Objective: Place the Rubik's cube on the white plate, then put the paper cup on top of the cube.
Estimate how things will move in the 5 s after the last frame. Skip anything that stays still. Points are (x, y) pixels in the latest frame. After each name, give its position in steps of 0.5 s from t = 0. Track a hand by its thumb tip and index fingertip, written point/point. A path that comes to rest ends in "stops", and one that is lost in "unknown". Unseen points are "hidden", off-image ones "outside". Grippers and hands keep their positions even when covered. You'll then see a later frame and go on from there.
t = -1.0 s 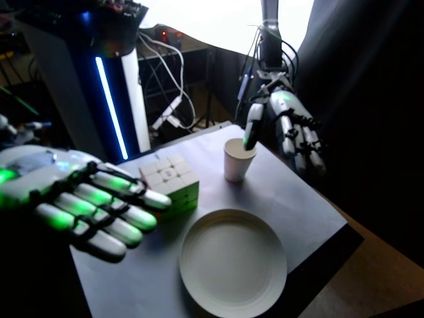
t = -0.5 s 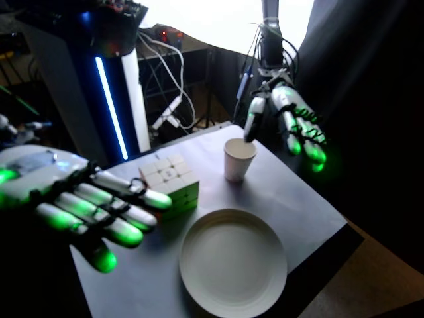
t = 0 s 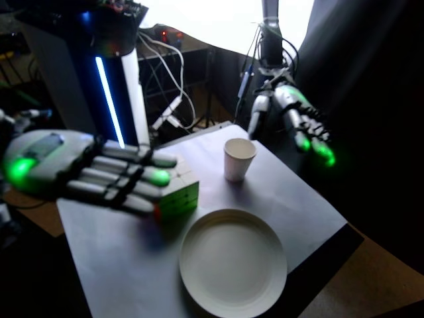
Rubik's cube: (170, 187) (170, 187) (170, 187) (171, 185) (167, 189) (194, 220) (219, 237) (229, 249) stops
left robot hand: (140, 158)/(177, 162) (153, 166)/(193, 171) (162, 173)/(206, 177) (160, 169)/(203, 170) (155, 165)/(196, 166) (180, 192)/(224, 197) (197, 205)/(256, 211) (189, 202)/(272, 217) (202, 190)/(258, 201) (152, 184)/(201, 197) (141, 193)/(178, 217)
right robot hand: (251, 138)/(305, 150) (252, 137)/(309, 150) (253, 136)/(311, 150) (254, 137)/(312, 150) (254, 138)/(311, 152) (255, 138)/(312, 153) (255, 138)/(314, 153) (254, 138)/(311, 154) (256, 139)/(314, 154) (247, 131)/(309, 140) (225, 129)/(269, 147)

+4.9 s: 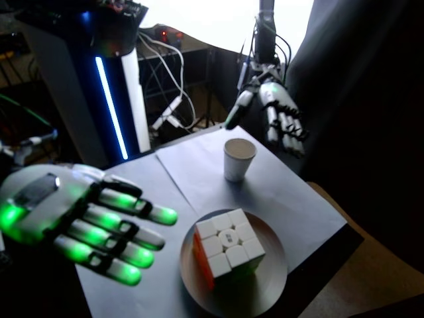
white paper cup: (238, 160) (238, 160) (237, 160) (254, 157) (271, 155) (279, 163) (256, 190) (239, 205) (233, 208) (242, 211) (244, 211)
left robot hand: (140, 193)/(177, 217) (143, 193)/(180, 216) (144, 193)/(180, 216) (146, 191)/(184, 213) (148, 190)/(187, 211) (149, 190)/(188, 211) (147, 193)/(186, 214) (147, 194)/(185, 215) (147, 194)/(185, 216) (145, 197)/(182, 221) (134, 180)/(172, 198)
right robot hand: (227, 128)/(272, 144) (218, 135)/(258, 160) (221, 152)/(251, 176) (240, 143)/(263, 163) (259, 134)/(276, 150) (266, 135)/(284, 159) (248, 162)/(261, 197) (232, 177)/(241, 216) (221, 182)/(242, 239) (216, 186)/(258, 237) (228, 156)/(293, 183)

